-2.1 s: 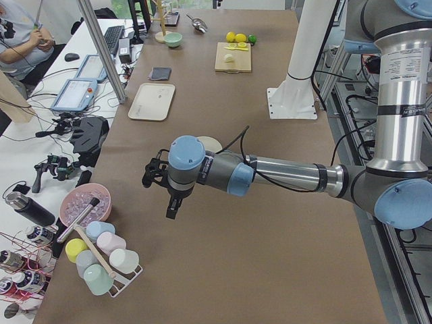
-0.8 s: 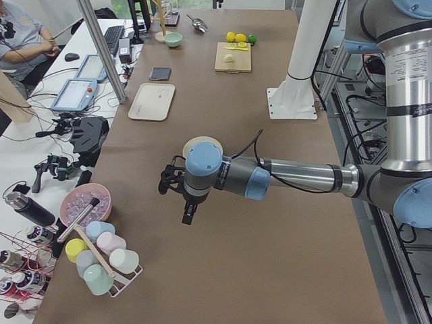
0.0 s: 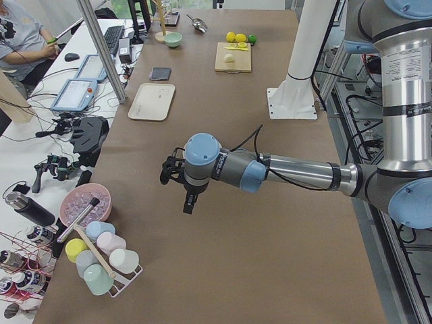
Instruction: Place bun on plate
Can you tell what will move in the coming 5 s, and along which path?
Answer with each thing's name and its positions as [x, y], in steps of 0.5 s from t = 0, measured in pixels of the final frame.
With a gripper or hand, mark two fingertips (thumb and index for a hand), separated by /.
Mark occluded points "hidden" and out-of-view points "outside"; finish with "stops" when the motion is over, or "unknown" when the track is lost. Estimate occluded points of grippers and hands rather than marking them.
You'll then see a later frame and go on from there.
round cream plate: [203, 153] [203, 153] [203, 153] [203, 153] [203, 153] [203, 153] [202, 151] [201, 142] [201, 127] [204, 102] [209, 98]
hand on the left: [54, 44]/[57, 48] [54, 44]/[58, 48] [55, 44]/[58, 48] [55, 44]/[58, 48] [55, 47]/[58, 50] [56, 49]/[59, 52] [56, 50]/[59, 52] [56, 49]/[59, 51] [58, 44]/[62, 47] [66, 35]/[70, 38] [75, 34]/[79, 37]
robot's left gripper: [189, 209]/[196, 186] [189, 215]/[195, 193] [185, 216]/[193, 194] [184, 194]/[190, 175] [188, 168]/[193, 152] [191, 172]/[196, 157] [195, 173]/[199, 161] [199, 166]/[199, 165] [198, 141]/[198, 141] [205, 112]/[205, 112] [214, 104]/[214, 104]
robot's right gripper: [222, 6]/[219, 1] [222, 8]/[220, 3] [222, 8]/[219, 3] [221, 10]/[218, 5] [221, 14]/[218, 8] [221, 15]/[218, 9] [220, 15]/[218, 10] [220, 15]/[218, 9] [216, 16]/[214, 11] [213, 26]/[212, 22] [218, 39]/[217, 34]

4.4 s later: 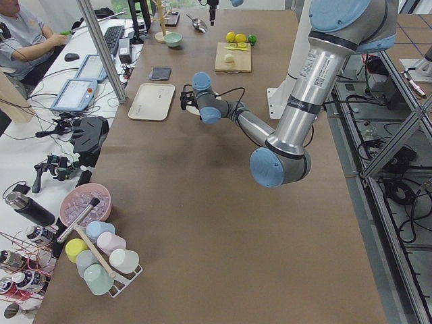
round cream plate: [203, 103] [208, 99] [213, 94] stops
pale bun: [229, 58] [229, 58] [229, 58] [228, 58] [228, 58] [228, 57] [221, 67] hidden hidden hidden [216, 92]
hand on the left: [64, 35]/[67, 38] [73, 34]/[77, 37] [83, 33]/[87, 37] stops
hand on the right: outside outside [70, 34]/[65, 38] [69, 34]/[64, 38] [68, 34]/[63, 38] [67, 34]/[62, 38] [62, 36]/[57, 41] stops
robot's left gripper: [203, 117]/[203, 116] [213, 105]/[213, 104] [214, 104]/[214, 104] [215, 104]/[215, 102] [215, 106]/[214, 94] [212, 105]/[212, 92] [207, 117]/[206, 103] [202, 130]/[203, 116] stops
robot's right gripper: [213, 24]/[212, 19] [217, 36]/[216, 31] [224, 49]/[222, 43] [229, 57]/[226, 51] [231, 60]/[229, 56] [227, 59]/[227, 58] [219, 64]/[218, 64] [213, 81]/[213, 81] [213, 90]/[213, 89] [216, 92]/[216, 92] [217, 94]/[216, 91]

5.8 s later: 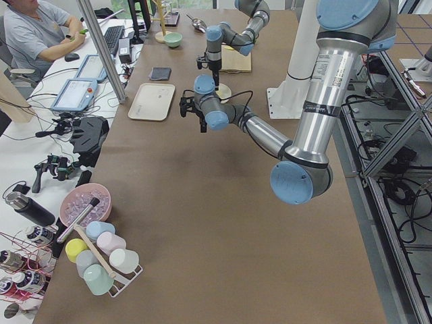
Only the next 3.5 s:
hand on the left: [82, 32]/[86, 36] [80, 32]/[85, 35] [79, 30]/[83, 33] [77, 26]/[81, 29] [70, 25]/[75, 28] [58, 27]/[62, 32] [54, 31]/[58, 37] [51, 35]/[54, 42]
robot's left gripper: [202, 131]/[202, 116] [191, 151]/[193, 135] [183, 194]/[190, 175] [196, 222]/[203, 201] [197, 225]/[204, 204] stops
robot's right gripper: [216, 86]/[215, 78] [208, 54]/[207, 46] [203, 24]/[201, 17] [208, 15]/[206, 8] [210, 12]/[207, 5] stops

